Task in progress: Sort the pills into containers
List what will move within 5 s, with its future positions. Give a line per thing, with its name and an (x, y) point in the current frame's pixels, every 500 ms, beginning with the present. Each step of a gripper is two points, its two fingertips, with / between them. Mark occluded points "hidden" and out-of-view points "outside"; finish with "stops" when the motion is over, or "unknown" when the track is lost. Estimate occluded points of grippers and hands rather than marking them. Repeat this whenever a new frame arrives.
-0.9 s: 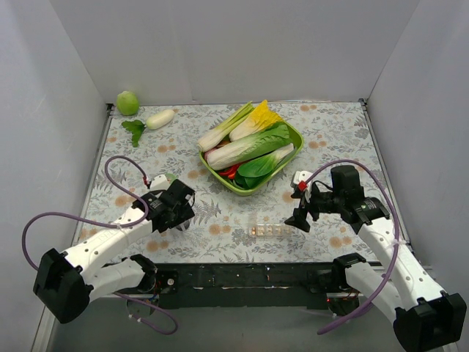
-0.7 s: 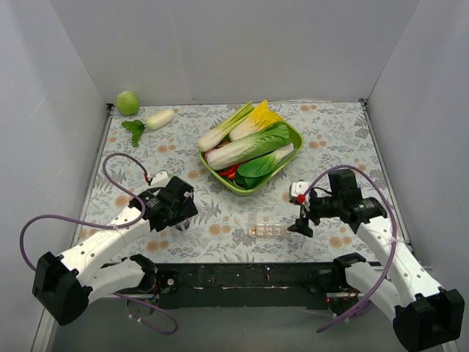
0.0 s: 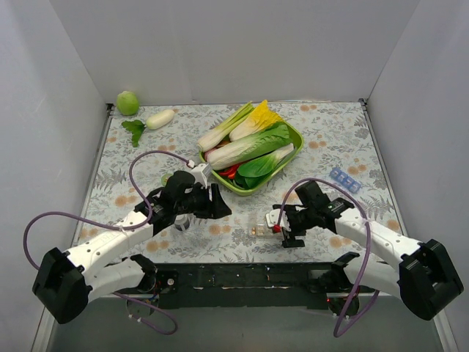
robot's left gripper: (221, 210)/(231, 211) (229, 208)/(234, 208) (240, 213)/(244, 214) (244, 215)/(248, 215) (241, 210)/(246, 210) (245, 210)/(250, 209) (250, 213)/(252, 213) (249, 228)/(250, 228) (248, 228)/(249, 228) (251, 224)/(252, 224) (253, 230)/(254, 230)
robot's right gripper: (281, 245)/(275, 221) (276, 240)/(273, 222) (273, 237)/(271, 222) (272, 237)/(270, 223) (271, 236)/(269, 223) stops

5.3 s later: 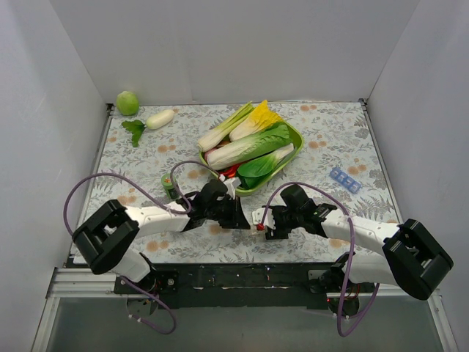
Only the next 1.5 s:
robot's left gripper: (249, 226)/(250, 226) (224, 195)/(245, 197) (190, 161)/(215, 163) (179, 165)/(206, 167)
robot's right gripper: (268, 235)/(265, 219) (274, 227)/(273, 204) (299, 148)/(323, 129) (314, 134)/(342, 120)

